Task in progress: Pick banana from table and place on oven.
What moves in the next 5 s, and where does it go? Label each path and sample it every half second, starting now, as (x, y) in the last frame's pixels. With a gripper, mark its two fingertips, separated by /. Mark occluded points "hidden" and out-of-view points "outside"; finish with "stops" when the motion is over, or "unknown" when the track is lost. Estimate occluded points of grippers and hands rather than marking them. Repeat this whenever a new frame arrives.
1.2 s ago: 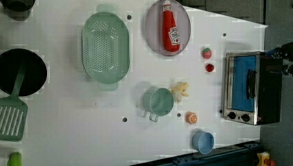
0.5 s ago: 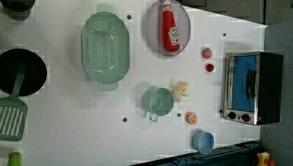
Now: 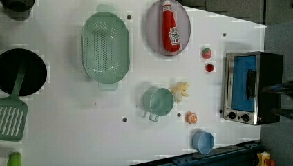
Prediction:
peeled toy banana: (179, 92) (179, 92) (179, 92) (179, 94) (179, 93) (187, 86) (222, 82) (271, 82) (285, 88) (279, 94) (275, 95)
black robot gripper: (262, 90)/(271, 111) (210, 90)/(224, 105) (194, 82)/(205, 96) (179, 87)/(188, 99) (173, 90)/(181, 97) (184, 84)/(191, 89) outside outside (284, 86)/(289, 91) (278, 91)/(284, 96) (275, 89)/(283, 97)

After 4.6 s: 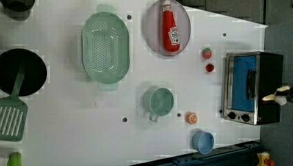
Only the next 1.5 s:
black robot gripper: (276, 93)/(282, 98) (275, 88)/(284, 96) (283, 86)/(289, 96) outside

